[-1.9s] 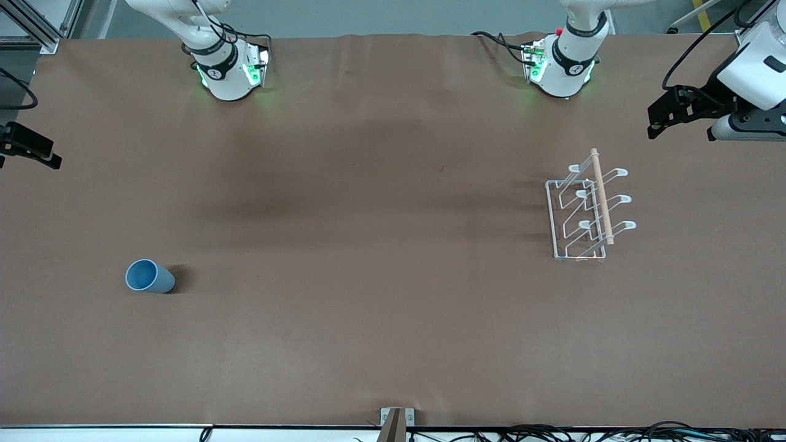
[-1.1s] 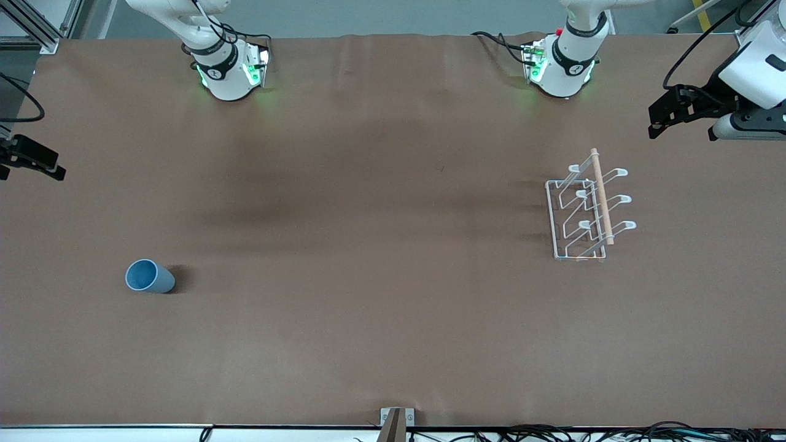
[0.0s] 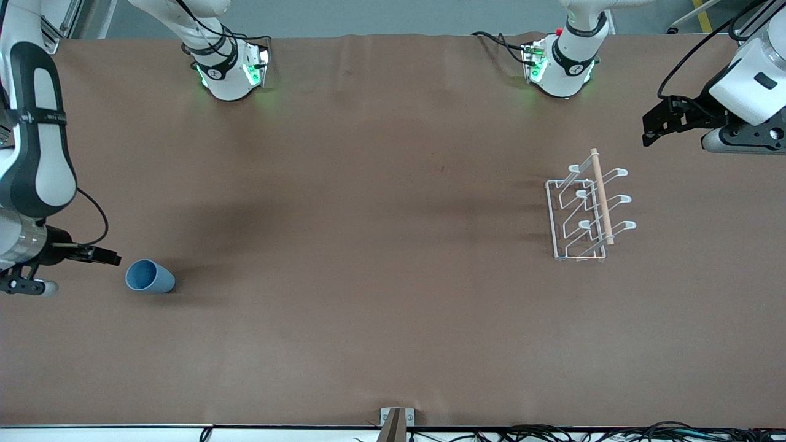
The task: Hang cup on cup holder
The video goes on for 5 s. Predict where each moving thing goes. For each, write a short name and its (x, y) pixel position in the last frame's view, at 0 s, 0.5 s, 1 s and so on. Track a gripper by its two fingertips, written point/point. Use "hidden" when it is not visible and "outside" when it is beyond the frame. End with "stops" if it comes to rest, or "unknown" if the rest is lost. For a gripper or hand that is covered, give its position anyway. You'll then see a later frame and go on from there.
blue cup: (150, 276) (150, 276) (150, 276) (153, 279) (161, 270) (220, 227) (272, 209) (318, 193) (332, 185) (336, 181) (335, 175)
robot's left gripper: (646, 142)/(700, 145) (646, 143)/(700, 145) (646, 145)/(700, 147) (645, 147)/(699, 150) (646, 148)/(700, 151) (644, 149)/(697, 152) (551, 160)/(599, 173) (421, 143)/(464, 171) (352, 125)/(383, 160) (342, 135)/(364, 172) (335, 150)/(354, 187)
robot's right gripper: (81, 255)/(115, 260) (97, 267)/(127, 269) (124, 272)/(149, 274) (139, 277)/(141, 277) (147, 269)/(148, 269) (214, 228)/(215, 228) (273, 208)/(273, 208) (313, 193)/(313, 193) (325, 186)/(325, 186) (329, 183)/(330, 183) (329, 171)/(329, 170)

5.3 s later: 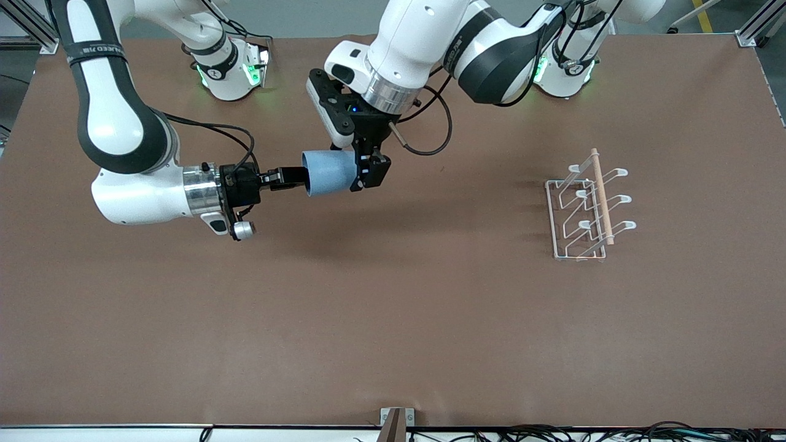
blue cup: (334, 172) (335, 172) (336, 172) (375, 180) (453, 204) (537, 233) (576, 235) (591, 223) (602, 213) (596, 214) (591, 218)
robot's left gripper: (335, 153)/(353, 189) (335, 163)/(351, 197) (336, 166)/(349, 195) (368, 163)/(381, 191) (459, 188)/(476, 214) (560, 226)/(573, 255) (586, 214)/(597, 243) (607, 201)/(618, 230) (612, 196)/(624, 224) (607, 199)/(619, 225) (603, 202)/(615, 230)
robot's right gripper: (329, 172)/(329, 172) (330, 169)/(331, 168) (330, 168)/(331, 167) (325, 170)/(329, 165) (273, 213)/(290, 207) (163, 244)/(195, 241) (63, 250)/(110, 248) outside/(57, 194) outside/(52, 163) (9, 163)/(60, 168) (9, 163)/(60, 167)

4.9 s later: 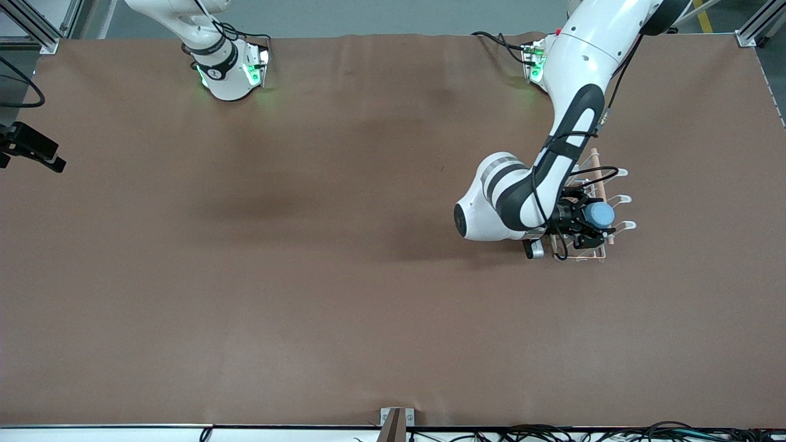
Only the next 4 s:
blue cup: (592, 217) (584, 223) (575, 229) stops
robot's left gripper: (603, 202)/(615, 229) (602, 202)/(617, 235) (587, 201)/(621, 227) (522, 228)/(566, 234) (582, 238)/(636, 238) (648, 199)/(699, 195) (650, 153)/(700, 146) (650, 144)/(701, 141) (657, 139)/(711, 138)

